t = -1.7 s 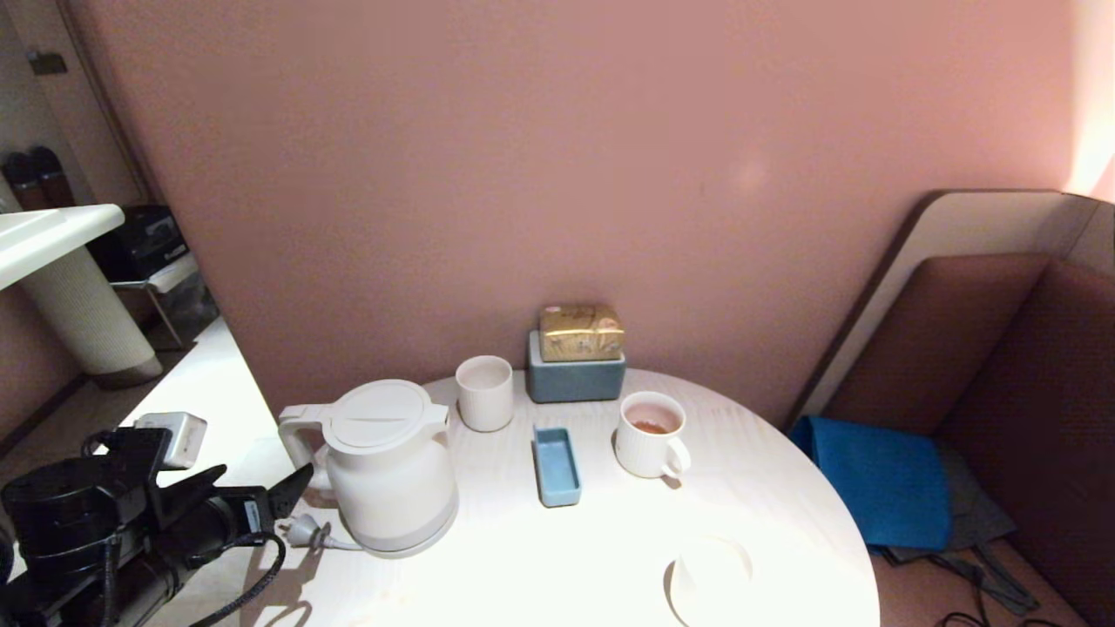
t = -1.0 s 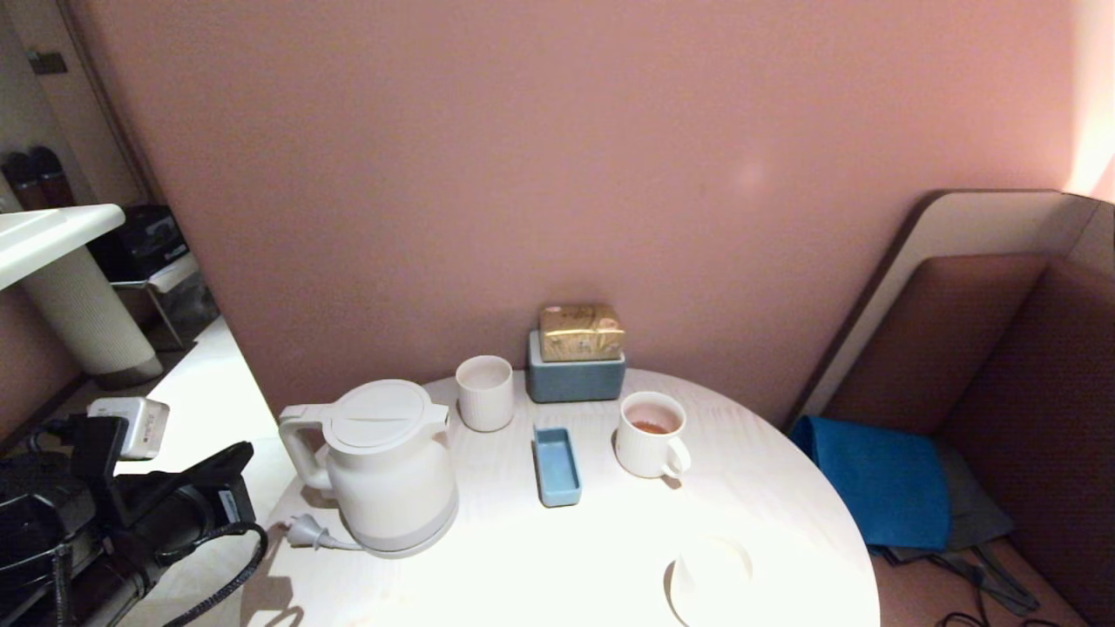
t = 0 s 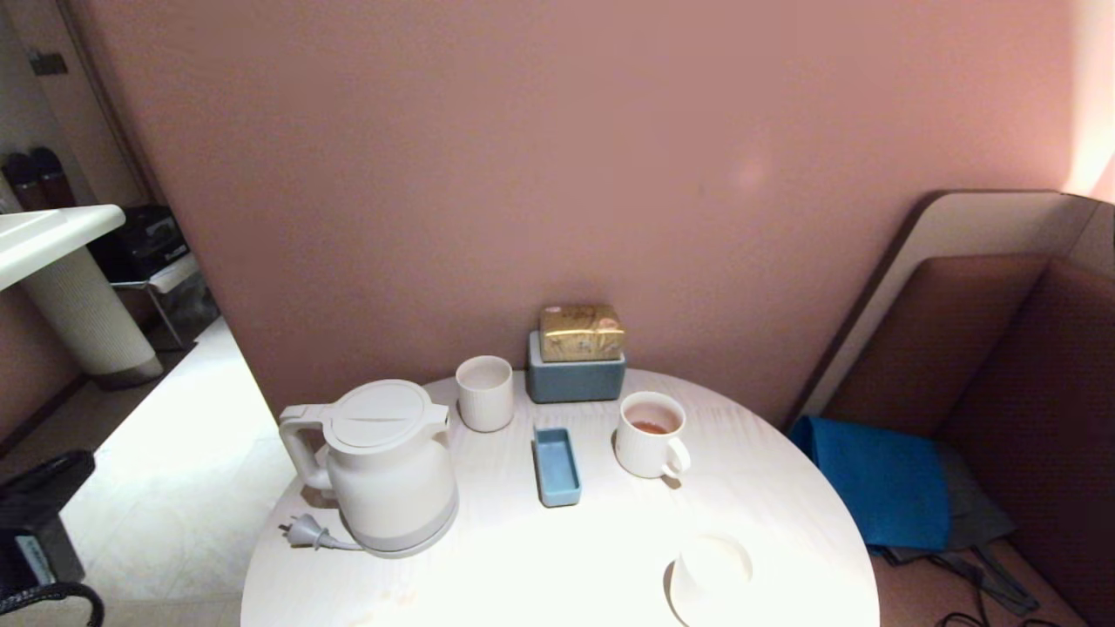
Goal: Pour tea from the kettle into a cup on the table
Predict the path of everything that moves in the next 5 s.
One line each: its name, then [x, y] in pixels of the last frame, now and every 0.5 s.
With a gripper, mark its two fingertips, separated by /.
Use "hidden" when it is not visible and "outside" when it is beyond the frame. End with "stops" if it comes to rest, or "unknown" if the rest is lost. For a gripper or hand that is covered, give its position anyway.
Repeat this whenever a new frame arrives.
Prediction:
white cup: [711, 582] [711, 582] [711, 582] [711, 582] [711, 582] [711, 582] [711, 582] [712, 579] [714, 574] [716, 570] [721, 559]
robot's left gripper: [78, 437]/[84, 437] outside outside outside outside outside stops

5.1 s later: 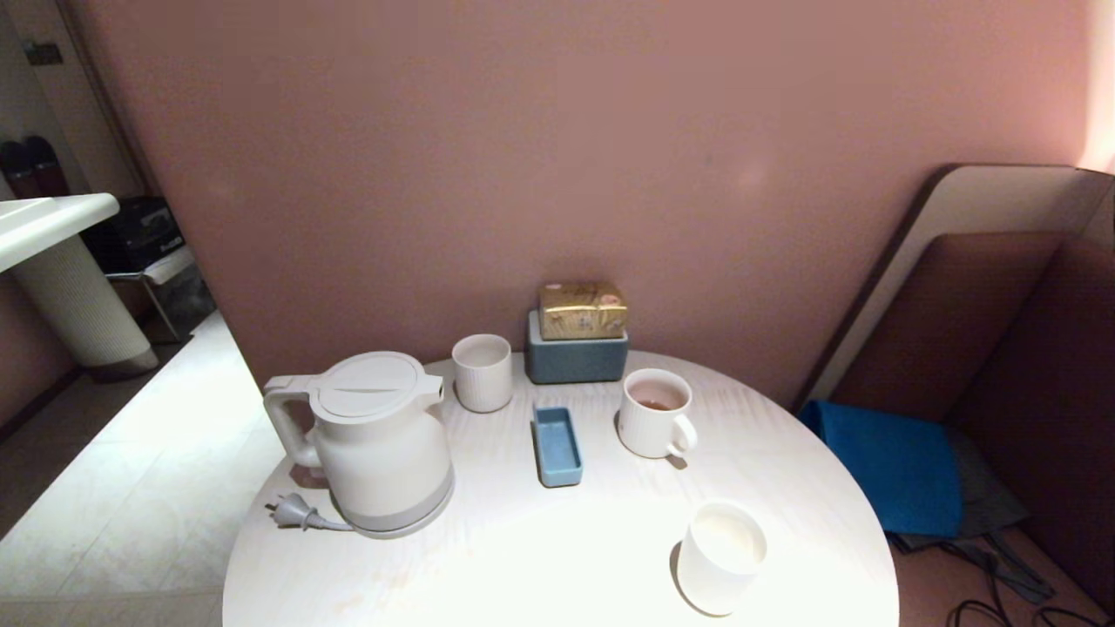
robot's right gripper: outside outside outside outside [964, 398]/[967, 398] [842, 423]/[844, 422] [783, 461]/[784, 460] [740, 478]/[741, 477] [720, 460]/[722, 459] [706, 455]/[707, 454] [697, 444]/[698, 443]

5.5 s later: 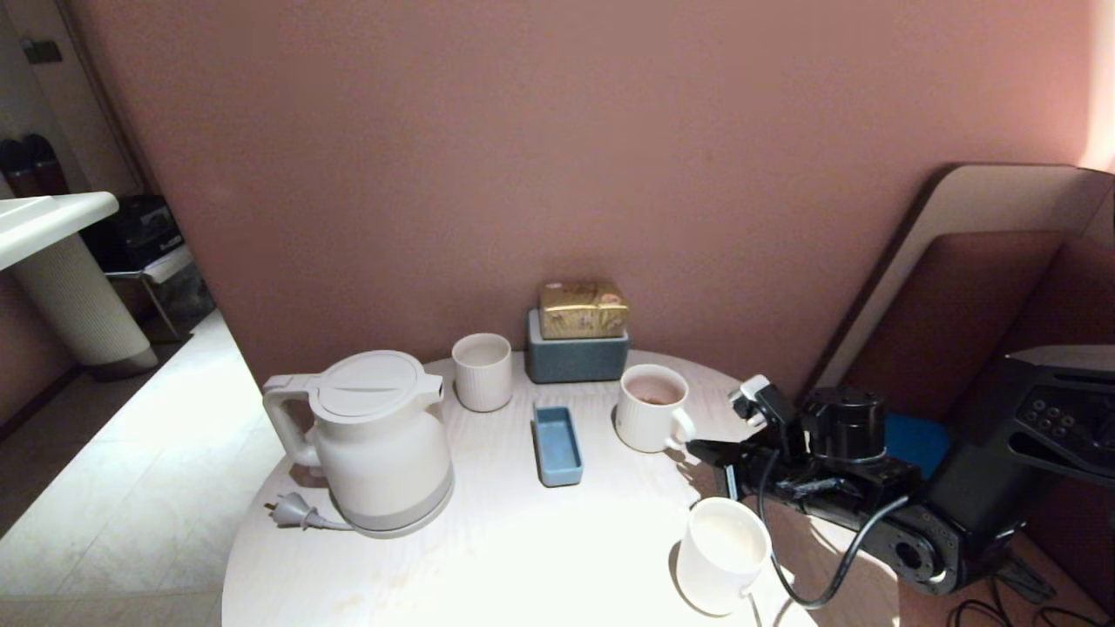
robot's right gripper: [693, 443]/[695, 442] [696, 428]/[697, 428] [710, 415]/[711, 414] [722, 413]/[724, 413] [782, 414]/[784, 414] [763, 410]/[765, 410] [765, 411]/[771, 410] [739, 417]/[785, 413] [699, 425]/[758, 417] [698, 408]/[761, 402] [695, 397]/[758, 392]

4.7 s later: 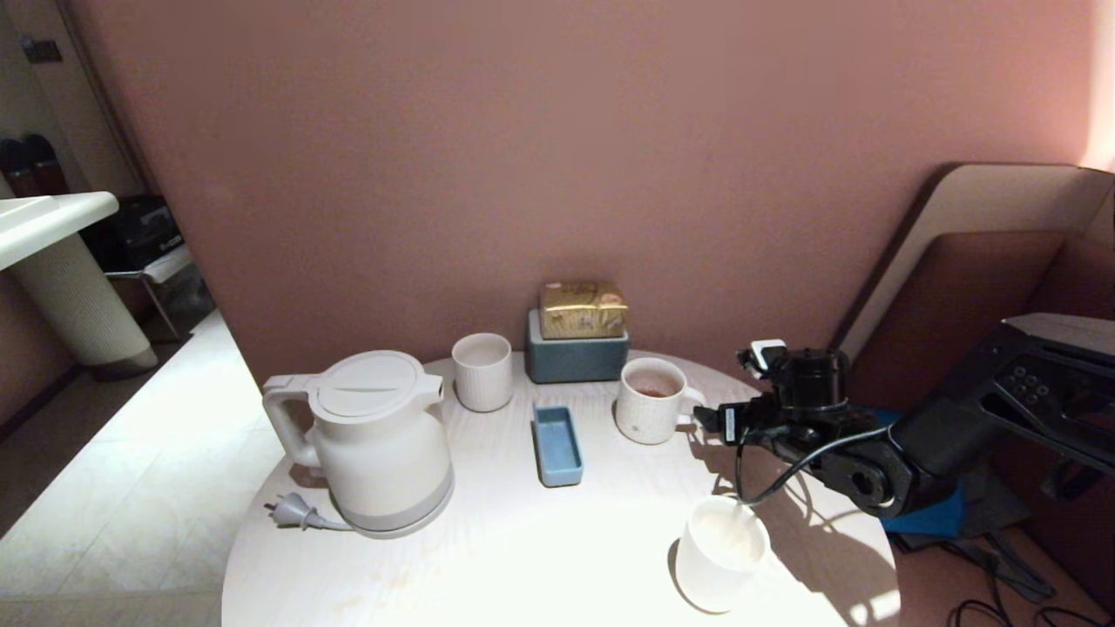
white ribbed mug with handle: [653, 401] [653, 401] [653, 401] [653, 400] [652, 400] [652, 399] [656, 399] [663, 399] [674, 392] [699, 384] [764, 406]
robot's right gripper: [703, 405]/[767, 400] [692, 394]/[754, 389] [688, 394]/[750, 390] [685, 396]/[746, 393] [683, 393]/[743, 390] [683, 390]/[743, 387] [691, 388]/[733, 385] [712, 386]/[714, 386] [715, 381]/[717, 381] [743, 363]/[746, 363] [820, 375]/[822, 375]

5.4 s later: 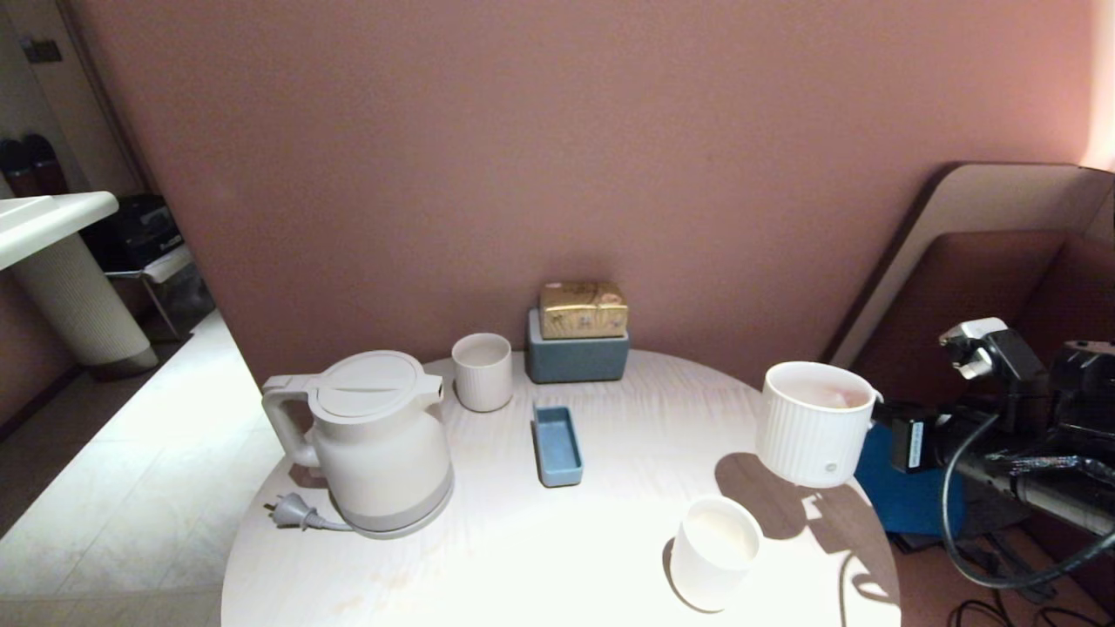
white ribbed mug with handle: [815, 423] [852, 470] [858, 484] [852, 506] [842, 494] [832, 481] [819, 482] [811, 477] [805, 470] stops
robot's right gripper: [866, 397]/[869, 397] [906, 422]/[909, 421] [902, 430]/[905, 428] [891, 440]/[893, 437] [880, 428]/[882, 425] [864, 408]/[865, 406] [844, 411]/[846, 408] [839, 394]/[840, 391] [823, 385]/[824, 382] [816, 385]/[817, 382] [813, 386]/[814, 383]

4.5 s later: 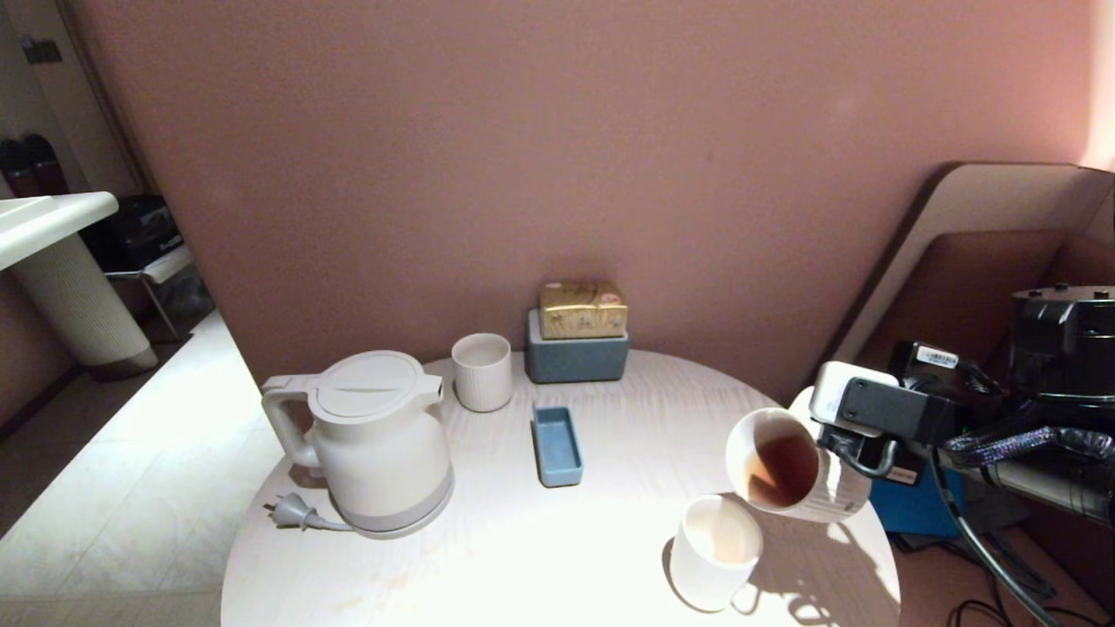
white ribbed mug with handle: [798, 463] [798, 467] [794, 472] [797, 473] [794, 470] [791, 466] [792, 458] [788, 455] [783, 455] [777, 456] [772, 455]
robot's right gripper: [815, 385]/[817, 382] [813, 387]/[814, 383] [806, 392]/[807, 388] [805, 390]/[805, 387] [801, 387]/[801, 383] [792, 382]/[792, 379] [792, 373]/[792, 370] [787, 371]/[787, 368] [775, 374]/[775, 371] [770, 374]/[770, 370] [764, 372]/[763, 369]

